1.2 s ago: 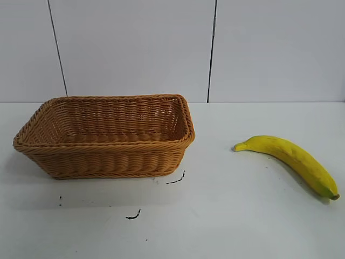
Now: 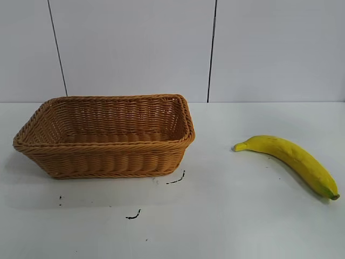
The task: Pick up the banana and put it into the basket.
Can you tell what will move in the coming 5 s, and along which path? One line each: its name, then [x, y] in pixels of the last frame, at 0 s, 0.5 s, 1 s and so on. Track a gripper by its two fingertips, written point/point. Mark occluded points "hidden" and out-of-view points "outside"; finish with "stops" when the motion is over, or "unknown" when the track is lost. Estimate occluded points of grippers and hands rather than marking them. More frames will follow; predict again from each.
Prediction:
yellow banana: [294, 158] [294, 158] [294, 158] [294, 158] [294, 158] [294, 158] [296, 158] [299, 138] [280, 53] [185, 45] [112, 78]
robot's right gripper: outside [331, 86]/outside [293, 112]/[318, 103] [280, 149]/[304, 141] [277, 157]/[301, 150] [277, 156]/[301, 148] [281, 161]/[301, 155] [295, 145]/[306, 141] [279, 52]/[290, 49] [182, 50]/[191, 44] [99, 82]/[105, 72]

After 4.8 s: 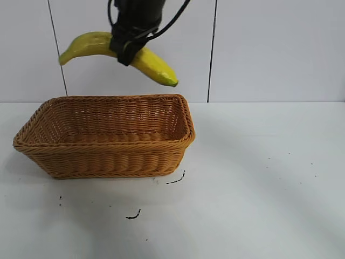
yellow banana: [122, 52] [105, 101] [112, 116] [109, 131] [116, 134] stops
robot's right gripper: [124, 61]/[131, 52] [109, 108]/[114, 98] [117, 121]/[122, 112] [107, 127]/[118, 111] [106, 118]/[120, 100] [163, 63]/[186, 57] [264, 60]/[289, 58] [296, 46]/[324, 46] outside outside outside

